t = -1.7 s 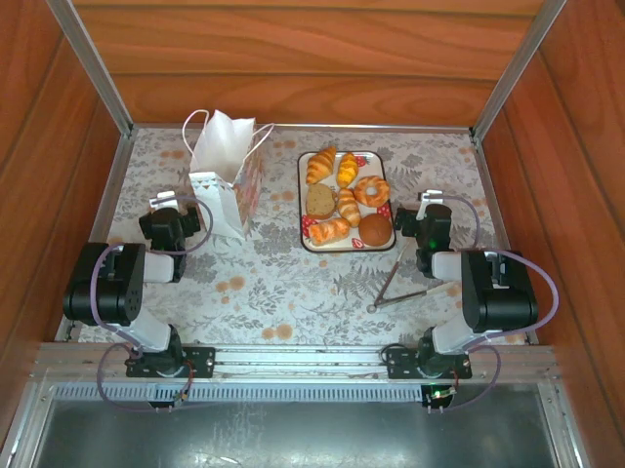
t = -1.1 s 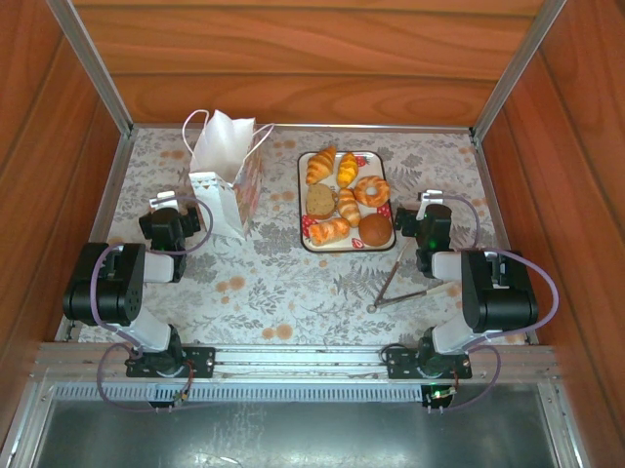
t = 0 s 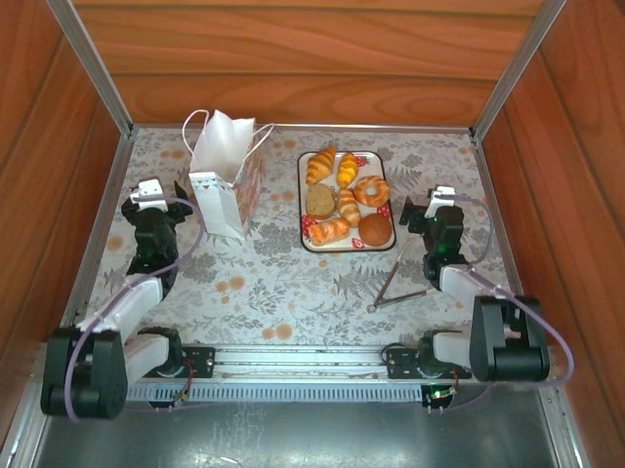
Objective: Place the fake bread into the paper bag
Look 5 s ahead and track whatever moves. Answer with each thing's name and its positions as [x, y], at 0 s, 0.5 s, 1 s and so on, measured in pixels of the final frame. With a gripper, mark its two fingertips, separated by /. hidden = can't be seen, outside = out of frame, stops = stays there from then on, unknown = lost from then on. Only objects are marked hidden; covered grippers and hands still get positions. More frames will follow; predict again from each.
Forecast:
white paper bag: [227, 176] [227, 176] [227, 176] [227, 176] [227, 176] [227, 176] [228, 177] [229, 178] [265, 196] [262, 197] [259, 197]
robot's left gripper: [136, 192]/[175, 183] [134, 162]/[172, 151] [161, 146]/[200, 140] [172, 145]/[204, 141] [188, 149]/[204, 147] [197, 149]/[197, 149] [197, 144]/[197, 144] [202, 159]/[202, 159] [236, 176]/[237, 176] [237, 186]/[237, 185] [230, 187]/[230, 186]
robot's right gripper: [408, 199]/[443, 203] [414, 185]/[450, 191] [409, 193]/[444, 199] [409, 196]/[444, 202] [409, 198]/[444, 203] [410, 198]/[445, 204] [411, 198]/[446, 206] [414, 196]/[446, 209] [424, 197]/[456, 216] [404, 246]/[431, 273] [393, 278]/[416, 307]

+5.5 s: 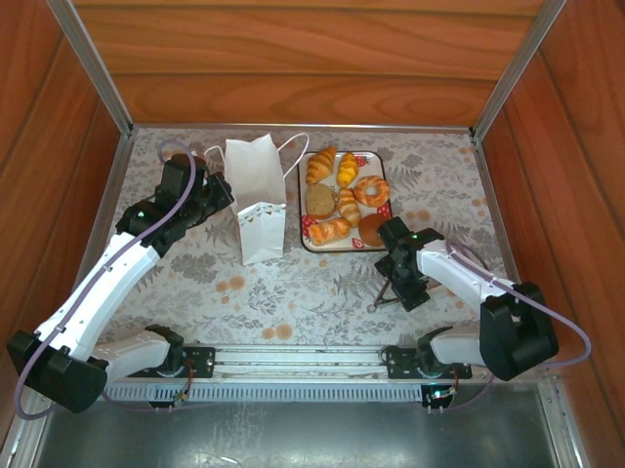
metal tongs with white tips: [402, 282] [402, 282] [402, 282] [403, 281] [418, 265] [417, 243] [411, 221] [404, 203] [388, 195] [369, 180] [348, 170]
robot's left gripper: [228, 186]/[229, 186] [229, 186]/[229, 186] [230, 186]/[230, 186] [229, 186]/[230, 186] [229, 186]/[229, 186] [228, 185]/[228, 185] [226, 185]/[226, 185] [212, 188]/[226, 181] [206, 192]/[223, 182] [209, 191]/[220, 185] [211, 190]/[219, 186]
robot's right gripper: [387, 275]/[408, 305] [388, 274]/[407, 303] [389, 272]/[408, 300] [389, 274]/[403, 297] [403, 267]/[417, 285] [414, 236]/[432, 251] [408, 220]/[431, 227] [392, 214]/[413, 213] [382, 211]/[402, 204] [366, 193]/[383, 192] [344, 180]/[362, 184]

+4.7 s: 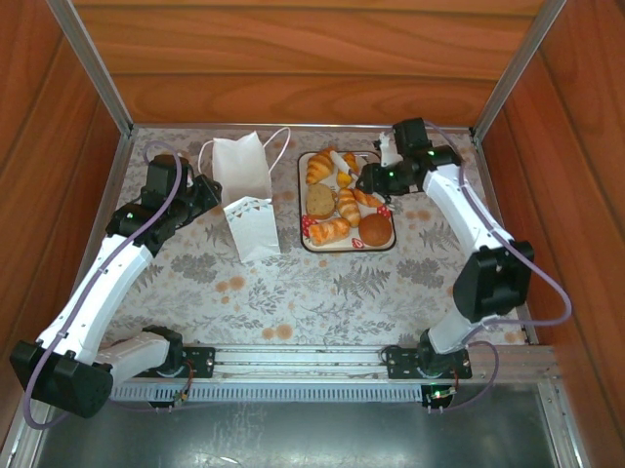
metal tongs with white tips: [360, 174] [340, 168] [331, 171] [327, 172] [326, 174] [326, 175] [337, 168] [349, 160] [359, 152] [347, 138] [319, 133]
golden croissant: [320, 165] [320, 165] [320, 165] [320, 165] [319, 166] [318, 165] [327, 154] [335, 142] [342, 131] [321, 111] [287, 103]
robot's right gripper: [357, 186]/[375, 187] [334, 176]/[353, 179] [327, 178]/[347, 180] [323, 179]/[343, 180] [322, 183]/[342, 183] [323, 185]/[338, 185] [332, 176]/[346, 176] [344, 168]/[358, 167] [355, 164]/[369, 161] [352, 158]/[366, 153] [318, 147]/[332, 139]

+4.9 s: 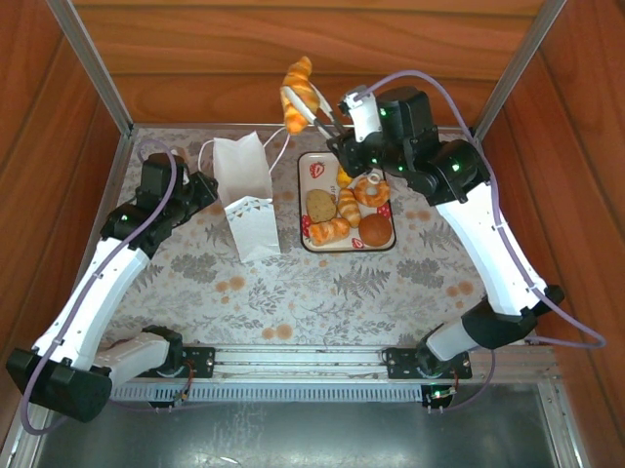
metal tongs with white tips: [330, 128] [276, 154] [271, 173] [270, 185] [270, 189] [269, 188] [282, 173] [298, 154] [346, 148] [369, 161] [362, 172]
golden croissant: [299, 96] [242, 133] [239, 156] [240, 171] [241, 176] [247, 194] hidden hidden hidden hidden hidden
robot's left gripper: [207, 186]/[215, 181] [208, 184]/[211, 183] [208, 184]/[210, 183] [208, 185]/[209, 184] [208, 185]/[209, 185] [207, 186]/[209, 185] [207, 185]/[208, 185] [208, 185]/[209, 184] [202, 185]/[210, 181] [190, 187]/[215, 174] [188, 193]/[214, 180]
robot's right gripper: [330, 144]/[344, 137] [279, 167]/[292, 158] [273, 186]/[285, 176] [274, 196]/[284, 186] [274, 202]/[286, 191] [273, 202]/[290, 185] [271, 194]/[289, 178] [285, 174]/[304, 157] [353, 153]/[377, 145] [364, 174]/[386, 172] [357, 184]/[377, 182]

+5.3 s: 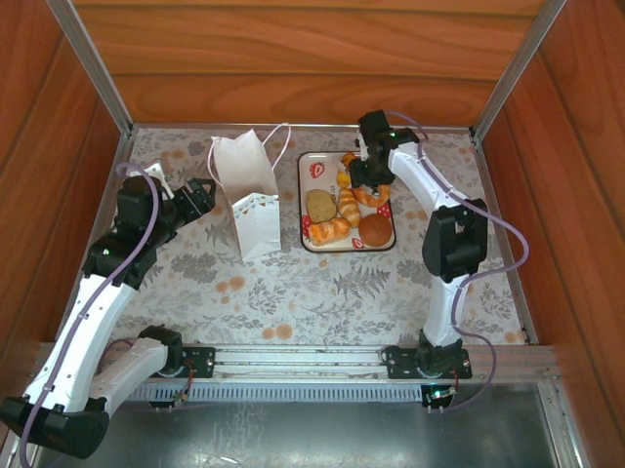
metal tongs with white tips: [358, 175] [357, 175] [355, 176] [356, 176] [364, 166] [376, 160] [384, 160] [381, 160] [359, 152] [321, 151] [292, 160]
yellow striped bread roll: [347, 170] [347, 170] [346, 171] [346, 171] [349, 155] [359, 142] [364, 137] [355, 131] [325, 120] [280, 121] [251, 134]
robot's left gripper: [187, 195]/[213, 182] [187, 195]/[213, 182] [187, 195]/[213, 182] [188, 195]/[213, 182] [194, 186]/[218, 173] [203, 181]/[225, 171] [205, 178]/[219, 172] [212, 176]/[215, 175] stops
robot's right gripper: [355, 182]/[375, 180] [354, 184]/[373, 182] [353, 186]/[370, 185] [354, 186]/[367, 185] [360, 175]/[374, 174] [372, 169]/[387, 168] [380, 171]/[396, 170] [377, 175]/[393, 171] [363, 163]/[379, 156] [319, 165]/[333, 155] [286, 175]/[299, 165]

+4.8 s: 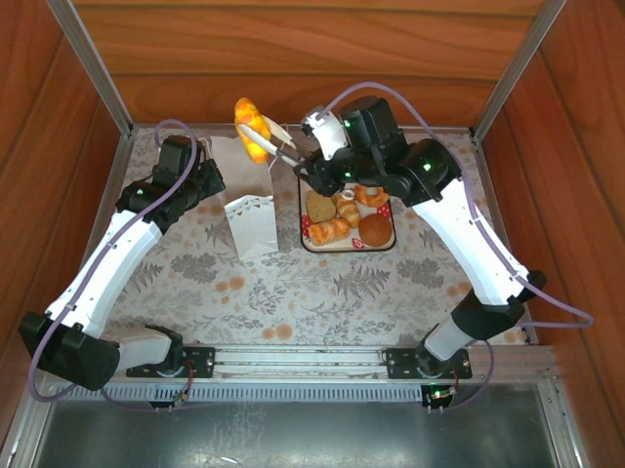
metal tongs with white tips: [295, 157] [287, 163] [279, 170] [271, 176] [271, 177] [272, 177] [290, 169] [330, 160] [374, 178] [391, 194] [397, 197]
yellow striped bread roll: [252, 130] [248, 141] [245, 152] [241, 163] hidden hidden hidden hidden hidden hidden hidden
robot's left gripper: [213, 175]/[214, 175] [213, 175]/[213, 175] [214, 175]/[214, 175] [213, 174]/[213, 174] [214, 175]/[214, 175] [214, 175]/[214, 175] [215, 175]/[215, 175] [213, 175]/[213, 175] [200, 176]/[216, 169] [189, 182]/[213, 171] [185, 191]/[213, 178]
robot's right gripper: [296, 171]/[310, 161] [277, 181]/[290, 171] [276, 183]/[288, 174] [275, 191]/[289, 181] [274, 193]/[290, 181] [275, 192]/[291, 180] [286, 185]/[303, 173] [328, 174]/[348, 161] [375, 188]/[398, 180] [383, 207]/[405, 201] [390, 207]/[410, 204]

